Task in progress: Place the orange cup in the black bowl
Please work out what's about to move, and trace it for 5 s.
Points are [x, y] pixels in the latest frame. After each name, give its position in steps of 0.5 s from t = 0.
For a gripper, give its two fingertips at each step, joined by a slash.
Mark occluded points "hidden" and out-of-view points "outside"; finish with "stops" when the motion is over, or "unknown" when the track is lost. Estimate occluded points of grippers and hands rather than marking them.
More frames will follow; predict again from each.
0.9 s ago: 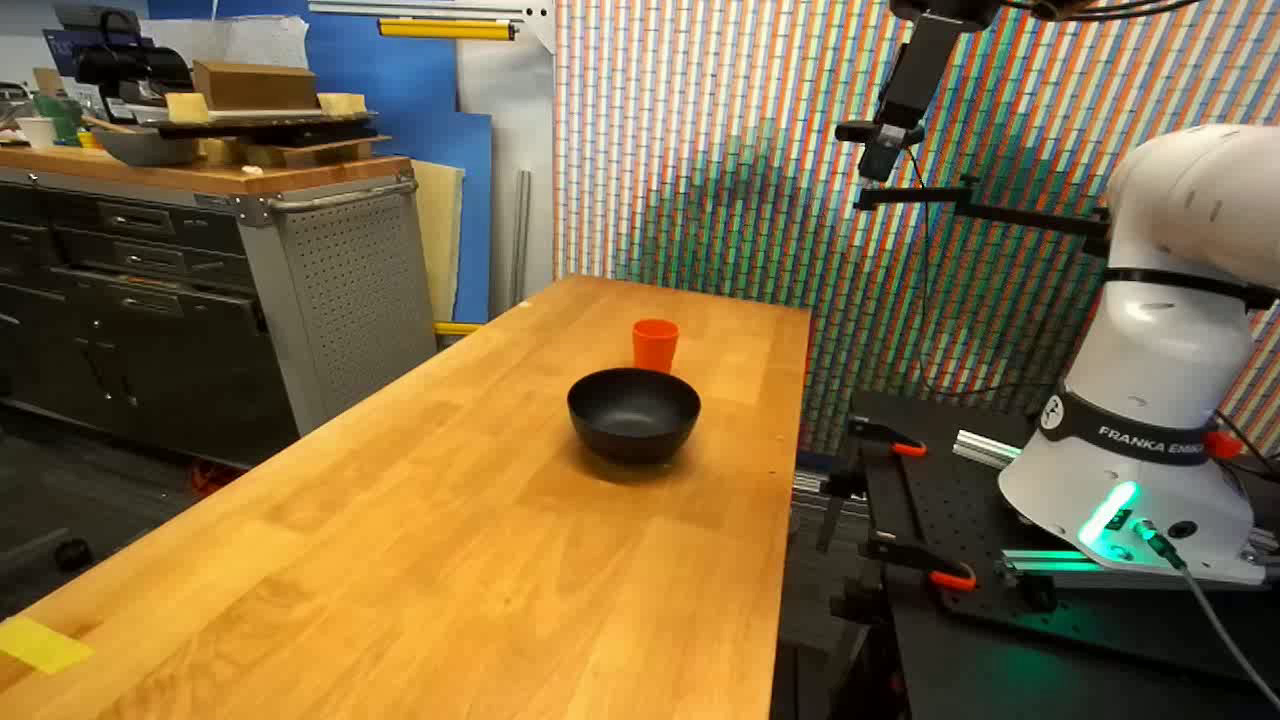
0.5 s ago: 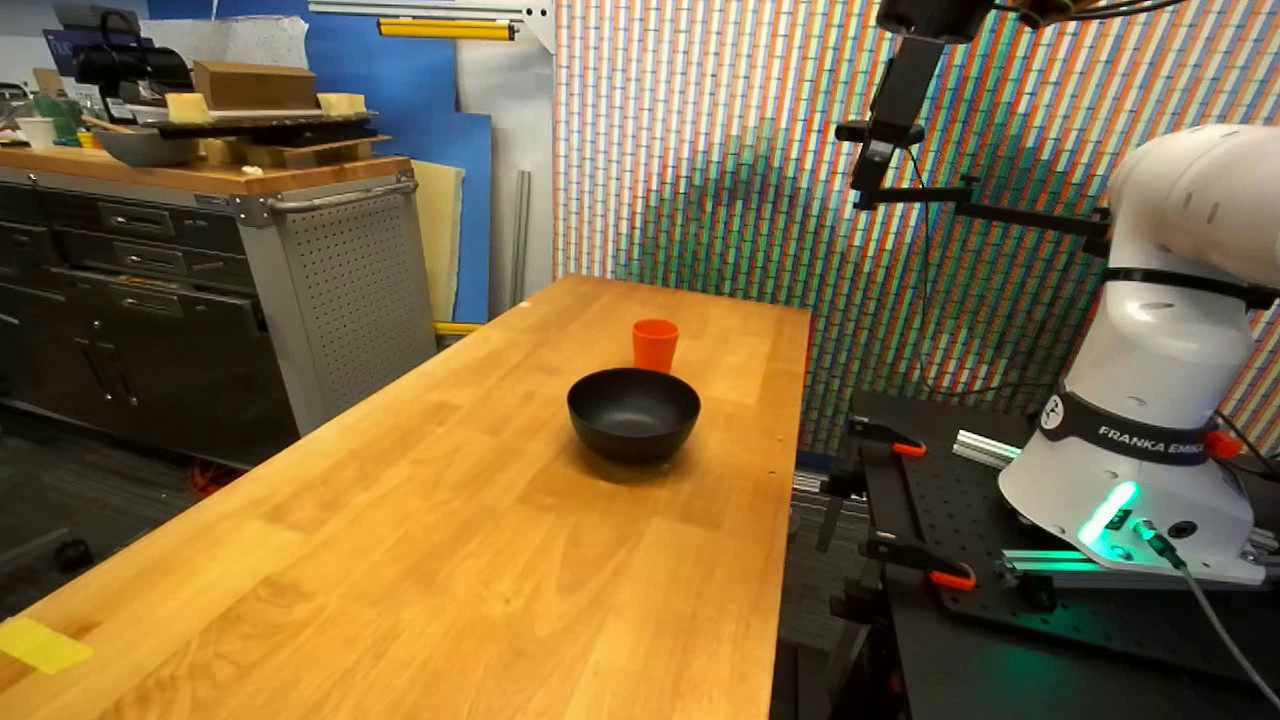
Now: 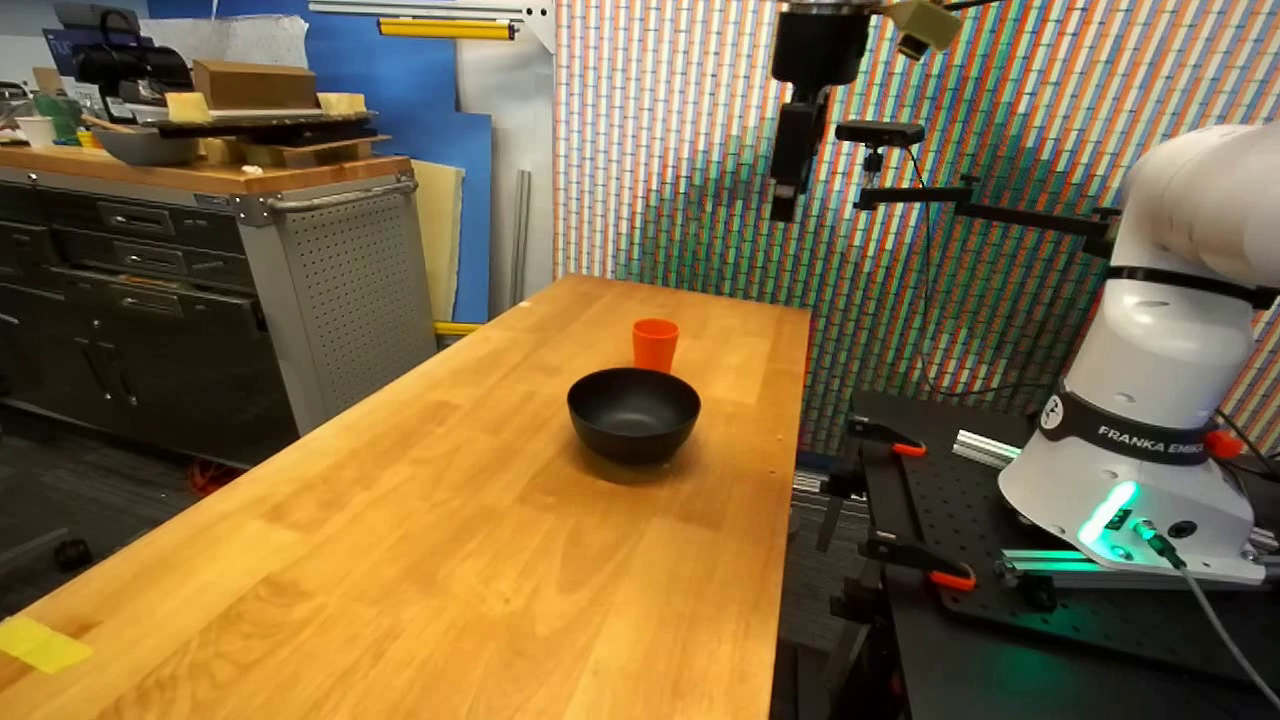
gripper: [795, 191]/[781, 219] [721, 243]/[702, 270] [692, 270]/[667, 295] [663, 297]/[629, 319] [647, 317]/[610, 338] [644, 324]/[608, 342] [637, 352]/[622, 359] [632, 350]/[627, 352] stops

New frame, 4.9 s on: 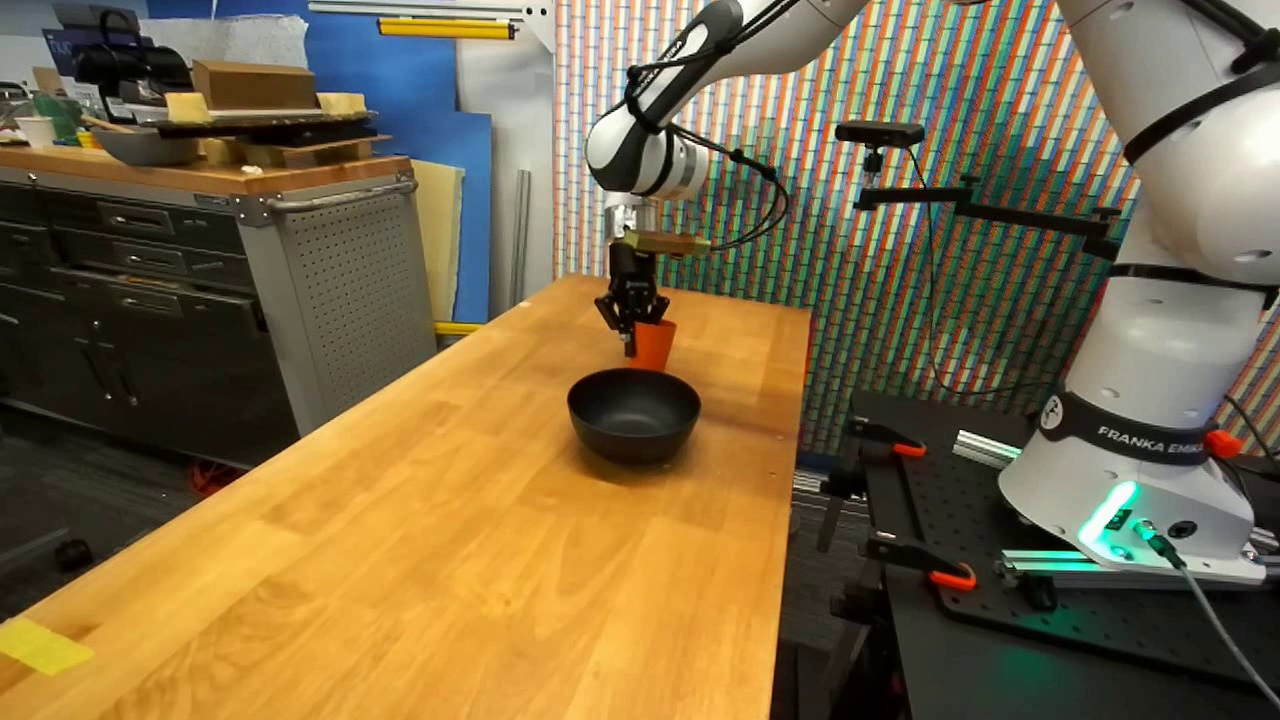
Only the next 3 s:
orange cup: [650, 348] [651, 336] [652, 325] [651, 340] [649, 375] [648, 402] [648, 403]
gripper: [639, 357]/[633, 357] [634, 334]/[630, 334] [640, 307]/[636, 307] [637, 322]/[634, 322] [643, 400]/[640, 401] [634, 400]/[626, 405] [628, 371]/[596, 393]

